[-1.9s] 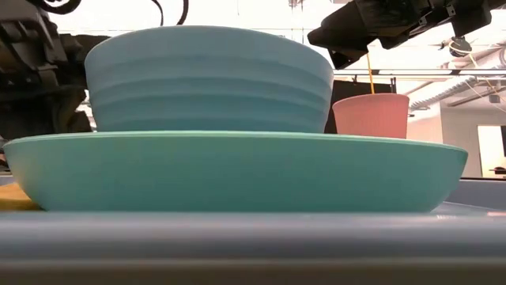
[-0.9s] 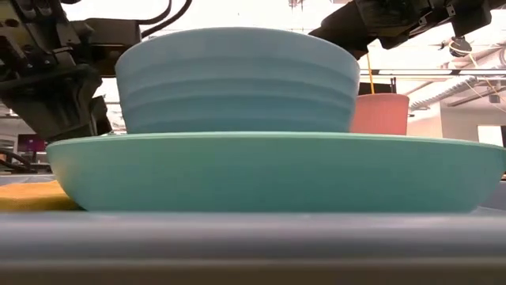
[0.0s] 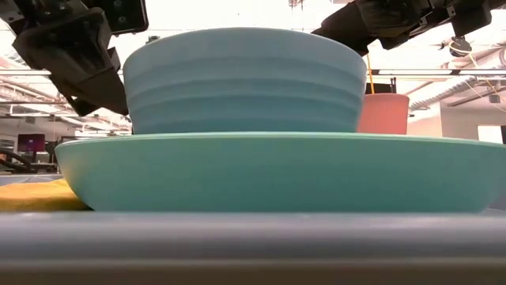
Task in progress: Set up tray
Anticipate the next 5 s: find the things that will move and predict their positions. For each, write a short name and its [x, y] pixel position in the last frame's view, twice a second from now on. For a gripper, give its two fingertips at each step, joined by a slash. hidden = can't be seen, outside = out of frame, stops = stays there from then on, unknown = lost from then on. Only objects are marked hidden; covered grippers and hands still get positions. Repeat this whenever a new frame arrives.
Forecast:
blue ribbed bowl: [245, 97] [245, 97] [247, 97] [262, 95] [291, 91] [296, 90] stops
robot's left gripper: [131, 108]/[131, 108] [131, 98]/[131, 98] [134, 115]/[134, 115] [161, 112]/[161, 112] [177, 98]/[177, 98] [153, 114]/[153, 114] [102, 142]/[102, 142] [104, 126]/[105, 125] [34, 159]/[36, 158] outside outside
robot's right gripper: [313, 36]/[304, 47] [313, 35]/[304, 46] [313, 36]/[304, 46] [313, 36]/[304, 47] [313, 37]/[304, 47] [318, 43]/[308, 53] [316, 31]/[306, 40] [301, 9]/[295, 14] outside outside outside

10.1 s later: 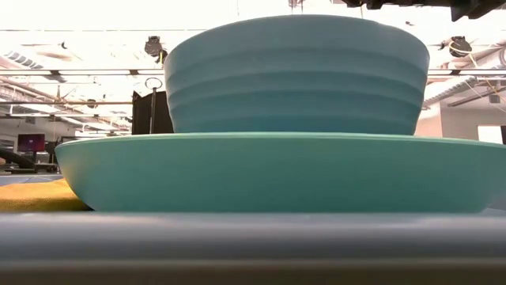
pink-handled fork: hidden hidden [18, 130] [46, 130] [28, 169] [21, 172] [17, 178] [21, 186] stops
robot's left gripper: outside outside [31, 131]/[33, 131] [79, 134]/[81, 134] [57, 169]/[59, 169] [38, 177]/[40, 176] [38, 177]/[43, 177] [43, 176]/[45, 176] [122, 124]/[126, 122] [154, 93]/[157, 91] [159, 92]/[162, 91]
robot's right gripper: outside outside outside outside outside outside outside outside outside [313, 9]/[314, 11] [329, 24]/[329, 27]

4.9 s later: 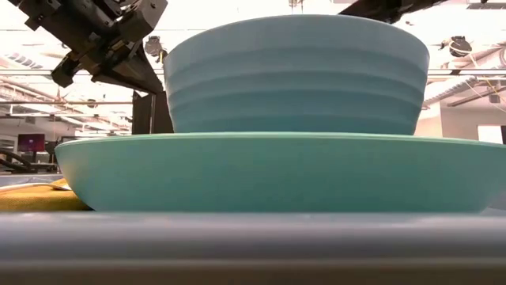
robot's left gripper: [158, 93]/[161, 92] [161, 96]/[164, 95] [160, 93]/[163, 92] [165, 86]/[168, 86] [166, 81]/[169, 81] [165, 78]/[168, 78] [164, 83]/[166, 83] [162, 82]/[164, 82] [160, 97]/[162, 97] [162, 130]/[164, 131] [167, 130]/[167, 130]
robot's right gripper: [329, 26]/[329, 29] [311, 49]/[310, 53] [280, 81]/[279, 87] [259, 123]/[259, 127] [245, 103]/[244, 108] [250, 121]/[249, 126] [250, 121]/[248, 127] [232, 131]/[230, 136] [245, 115]/[243, 120] [278, 60]/[276, 64] [324, 58]/[320, 62]

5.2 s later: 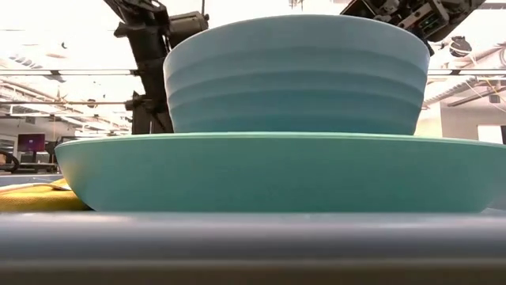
robot's left gripper: [177, 144]/[178, 144] [194, 143]/[202, 136] [192, 156]/[203, 145] [190, 173]/[200, 163] [198, 174]/[208, 163] [197, 175]/[207, 166] [200, 174]/[210, 164] [203, 189]/[213, 179] [207, 185]/[216, 176] [215, 179]/[215, 178] [218, 159]/[218, 159]

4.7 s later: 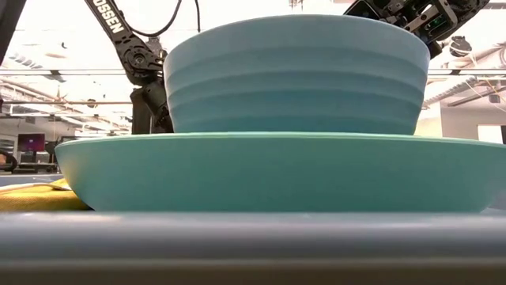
red-handled utensil: hidden hidden hidden hidden hidden [222, 28] [226, 33] [231, 36] [235, 37] [236, 37] hidden
robot's left gripper: [216, 178]/[216, 178] [211, 136]/[211, 136] [190, 88]/[190, 88] [167, 67]/[167, 67] [169, 51]/[169, 50] [164, 60]/[163, 60] [164, 61]/[164, 60] [170, 65]/[170, 64] [174, 62]/[174, 62] [174, 62]/[174, 62] [180, 56]/[180, 56]
robot's right gripper: [336, 70]/[332, 73] [335, 71]/[332, 74] [313, 54]/[309, 58] [322, 17]/[308, 42] outside/[298, 34] outside/[273, 32] outside/[265, 35] outside/[263, 35] outside/[266, 42] [277, 11]/[269, 36] [274, 27]/[272, 34]

